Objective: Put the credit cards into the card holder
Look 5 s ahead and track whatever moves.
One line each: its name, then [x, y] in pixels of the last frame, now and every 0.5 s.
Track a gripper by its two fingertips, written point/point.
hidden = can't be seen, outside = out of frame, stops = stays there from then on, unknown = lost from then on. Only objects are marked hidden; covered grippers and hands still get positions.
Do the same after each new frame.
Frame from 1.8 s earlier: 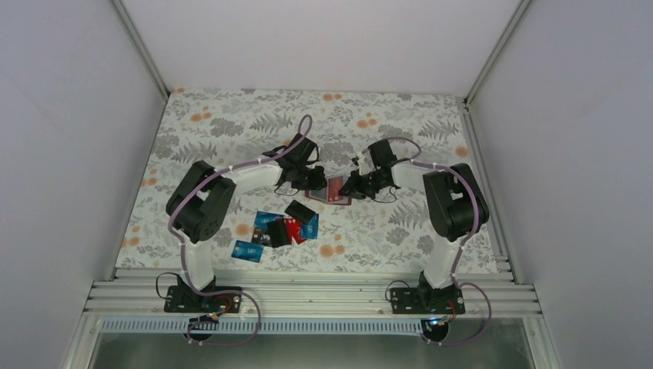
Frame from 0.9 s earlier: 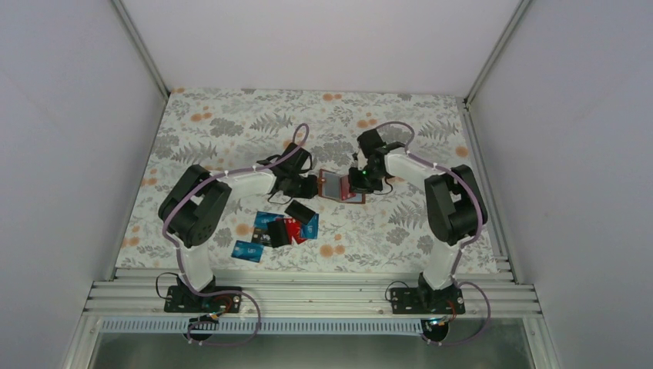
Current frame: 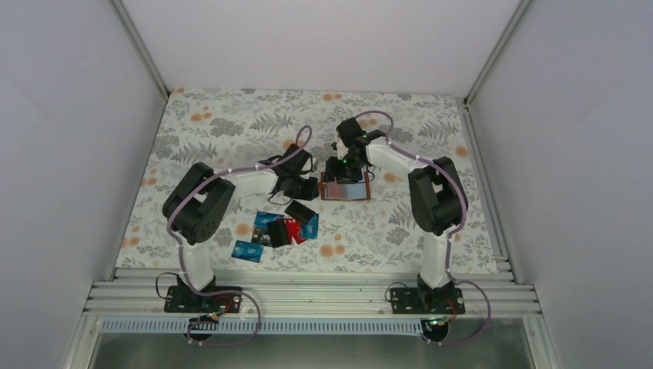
blue credit card: [247, 251] [247, 251] [247, 251] [247, 251] [247, 251] [252, 256] [258, 263] stops
robot's left gripper: [315, 194]/[318, 194] [294, 186]/[304, 188] [253, 224]/[272, 223] [227, 245]/[247, 236] [231, 240]/[245, 234] [242, 241]/[256, 236] [254, 244]/[269, 239] [250, 236]/[266, 231] [244, 212]/[261, 207] stops
robot's right gripper: [324, 181]/[337, 182] [324, 174]/[337, 175] [307, 202]/[318, 201] [306, 214]/[318, 213] [308, 218]/[319, 216] [299, 238]/[311, 237] [283, 256]/[296, 257] [264, 270]/[282, 277] [249, 273]/[264, 282] [245, 271]/[259, 282] [254, 268]/[267, 278]

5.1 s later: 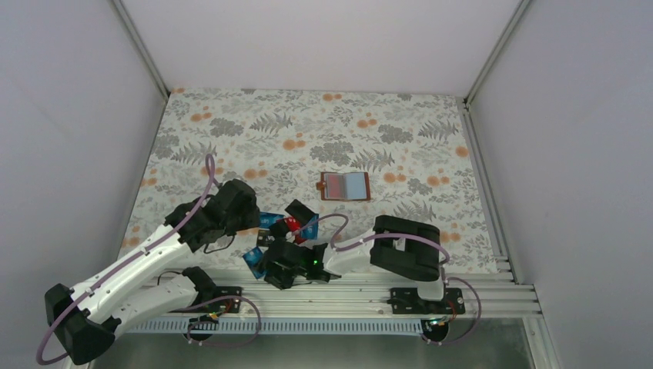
blue credit card: [255, 262] [250, 255] [256, 247] [265, 238] [268, 242] [268, 242] [268, 242] [266, 243] [263, 244] [265, 246] hidden
blue credit card: [309, 226] [309, 226] hidden hidden [309, 226] [309, 226] [307, 228] [298, 238] [287, 249] [286, 252] [283, 258]
black credit card: [300, 212] [300, 212] [300, 212] [300, 212] [300, 212] [300, 212] [299, 213] [295, 218] [293, 222] stops
red credit card: [294, 230] [294, 230] hidden hidden [294, 230] [294, 230] [293, 230] [291, 230] hidden hidden [289, 246]
robot's left gripper: [240, 214]/[258, 210] [240, 216]/[257, 213] [241, 215]/[258, 212] [241, 200]/[259, 196] [243, 204]/[260, 202] [257, 227]/[273, 224] [264, 211]/[280, 209] [275, 207]/[289, 207] [283, 220]/[296, 223] [286, 236]/[299, 239] [277, 236]/[293, 239]
robot's right gripper: [252, 268]/[264, 278] [253, 268]/[255, 270] [258, 257]/[258, 257] [267, 237]/[268, 238] [285, 219]/[286, 219] [299, 200]/[311, 200] [296, 209]/[309, 203] [291, 231]/[302, 224] [295, 258]/[304, 251] [306, 259]/[319, 254] [312, 257]/[326, 255]

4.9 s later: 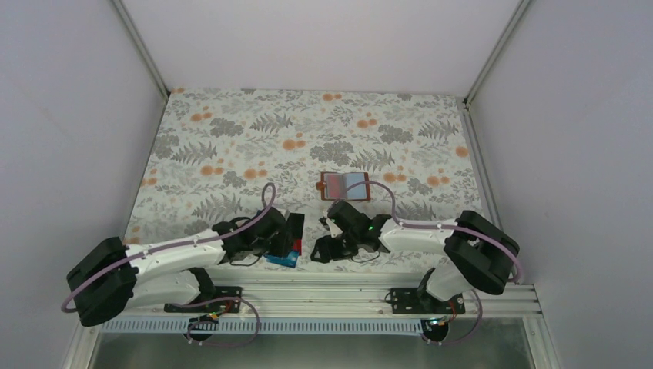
blue credit card: [283, 258] [283, 258] [292, 264] [292, 265] [291, 266] [290, 267] [288, 266] [292, 257] [304, 230] [308, 199] [301, 203]
robot's left gripper: [278, 239]/[293, 243] [272, 241]/[289, 243] [282, 252]/[299, 254] [283, 253]/[300, 256] [282, 255]/[298, 257] [281, 256]/[297, 259] [284, 254]/[299, 258] [284, 252]/[299, 255] [288, 219]/[305, 223] [302, 185]/[315, 196] [288, 185]/[298, 201]
robot's right gripper: [312, 257]/[326, 255] [312, 259]/[326, 257] [308, 271]/[323, 271] [305, 274]/[320, 278] [296, 271]/[310, 279] [294, 268]/[301, 274] [295, 266]/[298, 268] [297, 263]/[297, 263] [312, 232]/[313, 233] [317, 198]/[317, 197] [312, 205]/[312, 204]

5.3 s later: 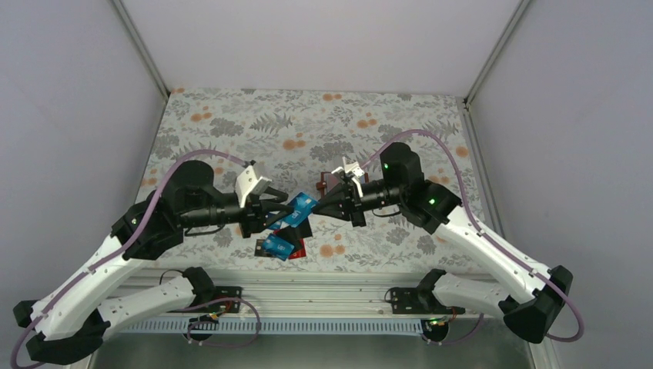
blue credit card: [299, 209] [301, 211] [301, 211] [302, 210] [309, 200] [329, 184] [338, 181] [341, 183] stops
robot's left gripper: [287, 197]/[292, 209] [298, 210]/[298, 211] [299, 201]/[304, 214] [294, 204]/[296, 211] [304, 195]/[305, 196] [332, 181]/[332, 181] [337, 177]/[338, 177] [338, 180]/[338, 180] stops
robot's right gripper: [313, 209]/[313, 208] [315, 211]/[315, 209] [315, 211]/[315, 210] [315, 212]/[314, 211] [315, 196]/[323, 175] [359, 158]/[377, 161] [365, 171]/[377, 177] [364, 181]/[374, 186] [364, 183]/[371, 186] stops

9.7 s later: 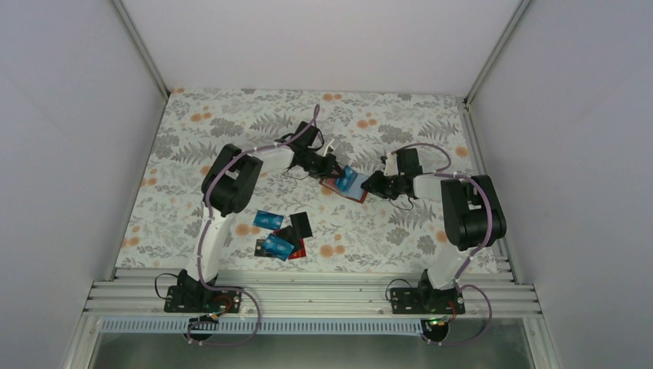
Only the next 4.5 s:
blue credit card: [346, 179] [349, 182] [357, 188] [356, 191] [355, 191] [356, 192] [358, 193] stops
robot's left gripper: [344, 177]/[345, 177] [347, 180]/[347, 180] [354, 186]/[354, 186] [351, 186]/[359, 186] [350, 179]/[362, 182] [349, 183]/[361, 186] [354, 186]/[366, 189] [355, 189]/[367, 191] [337, 165]/[355, 172] [313, 172]/[327, 182]
robot's right gripper: [362, 187]/[366, 188] [361, 186]/[365, 188] [368, 193]/[375, 196] [377, 202]/[384, 205] [376, 200]/[379, 201] stops

